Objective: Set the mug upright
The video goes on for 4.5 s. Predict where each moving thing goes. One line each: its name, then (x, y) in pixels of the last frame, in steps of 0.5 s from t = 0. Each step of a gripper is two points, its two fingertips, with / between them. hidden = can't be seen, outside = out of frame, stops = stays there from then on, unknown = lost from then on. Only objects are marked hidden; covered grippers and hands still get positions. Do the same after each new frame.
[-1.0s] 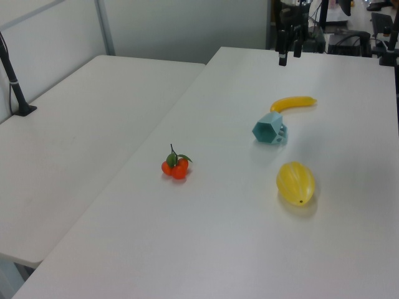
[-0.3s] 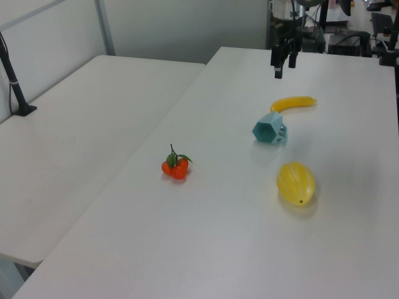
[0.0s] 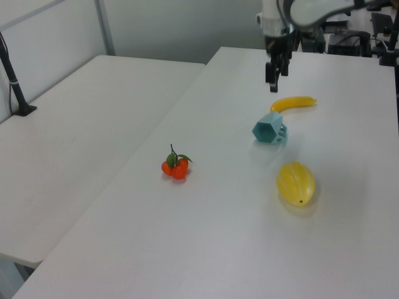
teal hexagonal mug: (270, 128) (270, 128) (271, 127) (272, 126) (272, 126) (267, 124) (260, 125) (245, 124) (251, 122) (251, 122)
gripper: (283, 77)/(274, 93) (276, 94)/(270, 117) (276, 103)/(270, 126) (275, 107)/(271, 124) (269, 110)/(267, 124) (267, 111)/(266, 115) (262, 114)/(261, 116) (246, 114)/(245, 116) (255, 97)/(242, 110) (274, 79)/(259, 89)

